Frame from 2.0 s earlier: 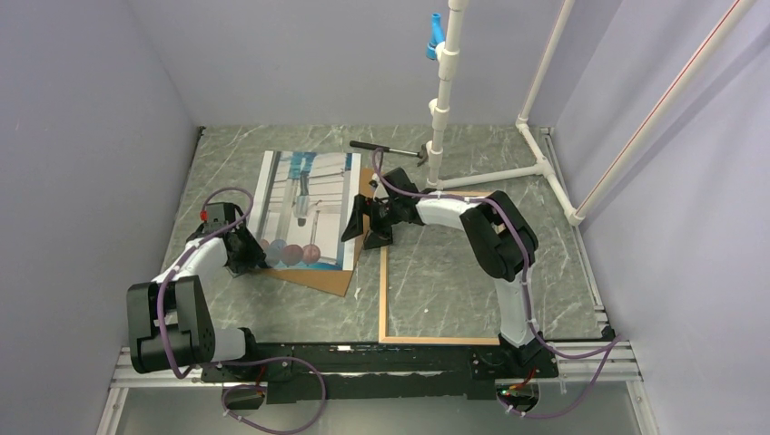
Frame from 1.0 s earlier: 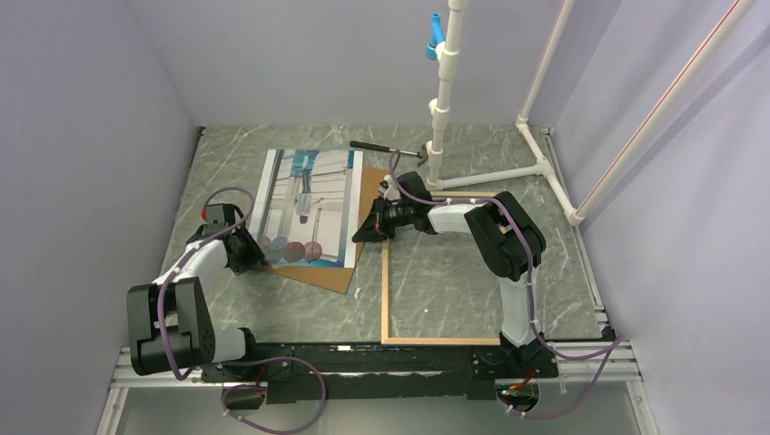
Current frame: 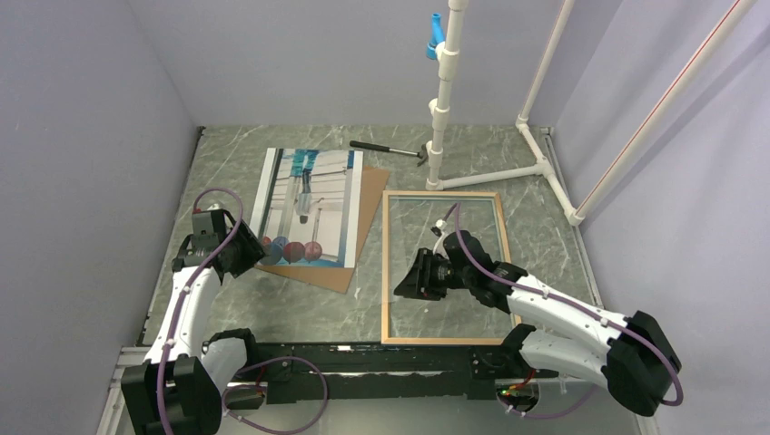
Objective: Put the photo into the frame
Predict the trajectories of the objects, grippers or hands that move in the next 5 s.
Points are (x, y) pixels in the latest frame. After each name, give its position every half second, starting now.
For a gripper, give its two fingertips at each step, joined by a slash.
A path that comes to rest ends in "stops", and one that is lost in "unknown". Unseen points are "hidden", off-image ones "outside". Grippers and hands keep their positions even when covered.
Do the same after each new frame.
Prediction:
clear plastic sheet: (334, 251) (334, 252) (336, 252) (338, 250) (341, 249) (342, 249) (343, 249) (344, 249) (345, 248) (354, 228) (383, 196)
robot's left gripper: (253, 263)/(268, 252) (257, 263)/(271, 252) (271, 270)/(284, 261) (280, 275)/(291, 268) (278, 273)/(289, 266) (276, 271)/(288, 263) (276, 272)/(288, 264) (277, 273)/(289, 266) (278, 273)/(290, 265) (280, 262)/(294, 254) (307, 260)/(324, 253)
robot's right gripper: (395, 291)/(404, 293) (405, 272)/(432, 277) (402, 250)/(422, 257) (391, 243)/(398, 248) (392, 245)/(392, 245) (411, 255)/(412, 255) (416, 244)/(430, 252) (407, 245)/(413, 251) (400, 248)/(400, 249) (406, 229)/(406, 229) (429, 198)/(430, 198)

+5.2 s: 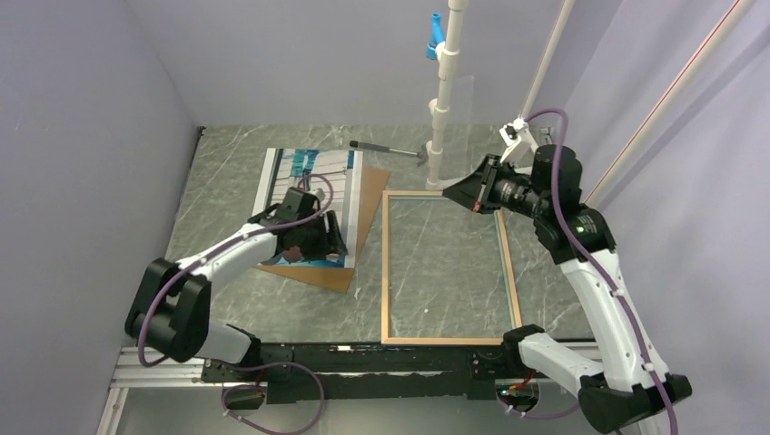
wooden picture frame: (448, 267) (449, 267) (443, 266) (431, 263) (415, 267) (407, 269) stops
clear plastic sheet: (401, 183) (428, 184) (433, 189) (431, 192) (425, 194) (415, 198) (404, 205) (393, 212) (393, 220) (394, 225) (396, 230)
robot's left gripper: (327, 257)/(347, 252) (380, 258)/(401, 258) (382, 258)/(383, 258) (369, 254)/(370, 254) (352, 259)/(353, 259) (329, 260)/(357, 258) (315, 260)/(340, 254) (319, 259)/(335, 255) (329, 264)/(337, 262) (335, 264)/(341, 263) (338, 263)/(341, 262)
robot's right gripper: (445, 191)/(446, 191) (471, 200)/(472, 200) (477, 206)/(478, 206) (476, 209)/(476, 209) (470, 209)/(470, 209) (464, 210)/(465, 210) (450, 214)/(450, 214) (432, 219)/(432, 219) (431, 223)/(431, 223) stops

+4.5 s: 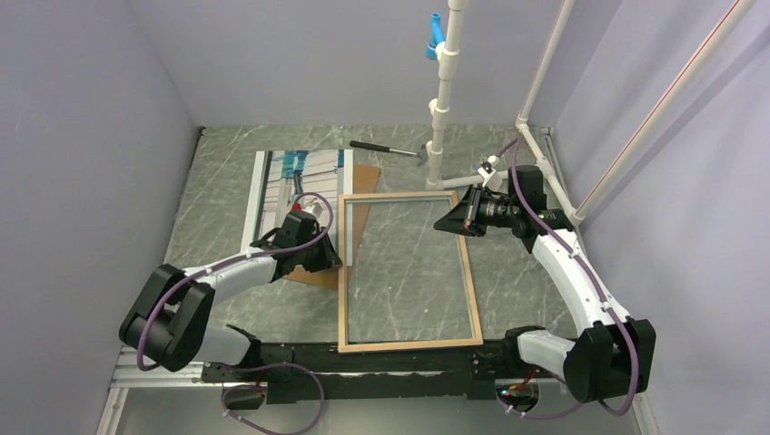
clear plastic sheet: (395, 226) (396, 230) (397, 237) (398, 244) (399, 249) (399, 253) (399, 254) (400, 257) (401, 260) stops
robot's right gripper: (436, 224)/(436, 225) (434, 225)/(434, 226) (433, 227)/(433, 227) (434, 231)/(434, 231) (437, 239)/(437, 240) (434, 234)/(434, 234) (432, 230)/(432, 230) (433, 234)/(433, 234) (434, 239)/(434, 240) (432, 237)/(432, 237) (429, 244)/(433, 246)

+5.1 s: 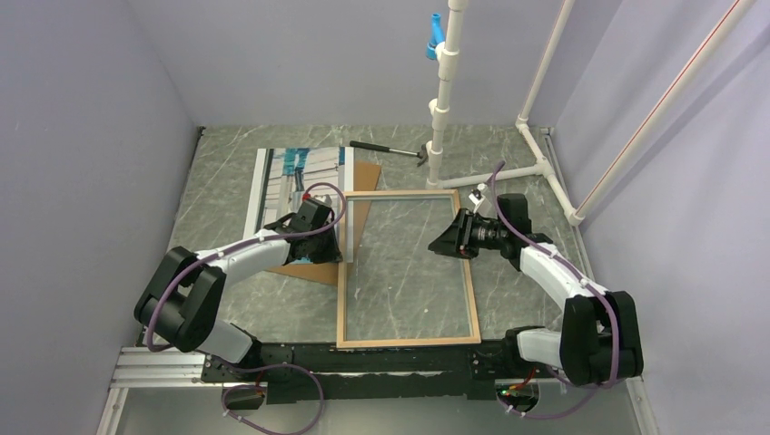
wooden picture frame: (405, 268) (405, 268) (407, 267) (407, 267) (407, 267) (407, 267) (407, 267) (417, 268) (429, 267) (438, 267) (438, 267)
clear plastic sheet: (404, 266) (405, 266) (407, 267) (407, 267) (407, 267) (407, 267) (407, 267) (417, 268) (429, 267) (438, 267) (438, 267)
robot's left gripper: (340, 258)/(341, 258) (340, 258)/(341, 258) (341, 257)/(342, 257) (341, 257)/(343, 257) (342, 257)/(343, 256) (337, 259)/(341, 259) (336, 260)/(354, 257) (349, 263)/(355, 262) (366, 262)/(372, 262) (373, 260)/(381, 259) (351, 250)/(366, 245)
robot's right gripper: (429, 246)/(435, 250) (427, 250)/(441, 257) (428, 252)/(449, 261) (430, 252)/(454, 261) (435, 250)/(462, 258) (441, 243)/(469, 250) (441, 241)/(470, 248) (441, 237)/(470, 244) (441, 236)/(470, 243) (441, 236)/(469, 244) (425, 238)/(453, 242)

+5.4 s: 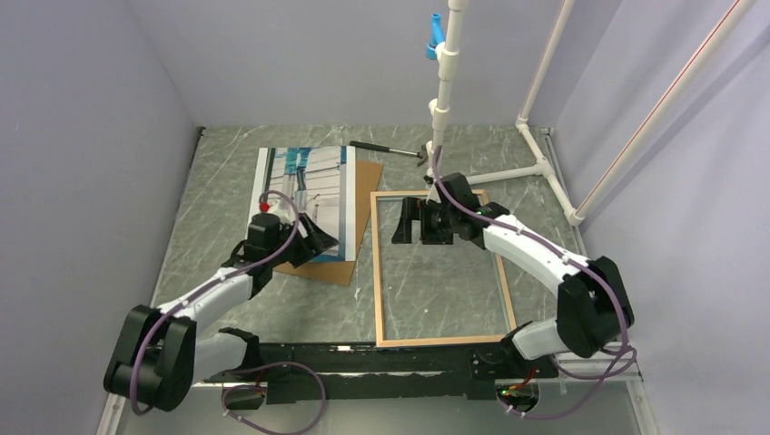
robot's left gripper: (319, 251)/(337, 241) (270, 260)/(296, 245) (231, 276)/(260, 255) (224, 260)/(250, 240) (239, 252)/(260, 237) (254, 254)/(269, 242) (263, 251)/(274, 242) (266, 263)/(281, 248) (262, 260)/(281, 241) (259, 253)/(279, 235) (266, 255)/(270, 251)
robot's right gripper: (393, 240)/(421, 241) (349, 236)/(378, 234) (330, 237)/(359, 237) (329, 236)/(358, 236) (323, 235)/(350, 236) (322, 240)/(347, 243) (327, 247)/(352, 250) stops

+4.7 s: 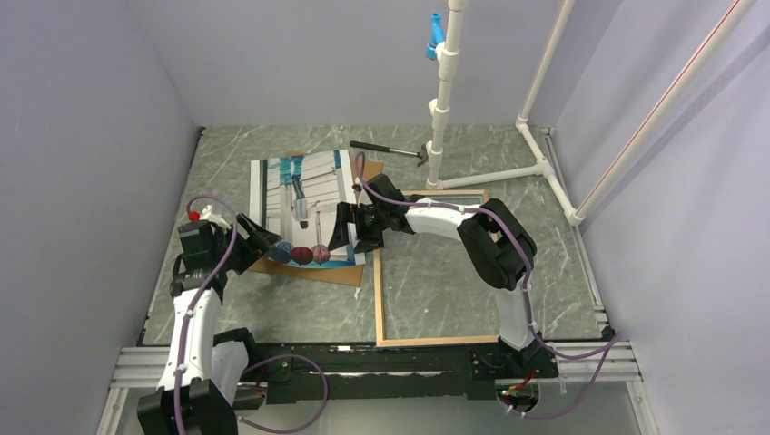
printed photo: (306, 209) (306, 210) (294, 206) (305, 212) (313, 222) (313, 233) (311, 244) stops
robot's left gripper: (260, 253)/(278, 237) (267, 255)/(267, 255) (266, 234)/(266, 234) (274, 221)/(274, 221) (290, 229)/(290, 229) (282, 261)/(294, 245) (252, 270)/(278, 248) (267, 285)/(288, 266) stops
robot's right gripper: (329, 249)/(354, 252) (329, 249)/(353, 252) (335, 239)/(361, 240) (365, 219)/(392, 221) (380, 220)/(406, 223) (379, 244)/(405, 247) (360, 255)/(388, 252) (338, 262)/(367, 255) (342, 265)/(374, 257) (339, 267)/(370, 261) (340, 266)/(369, 265)

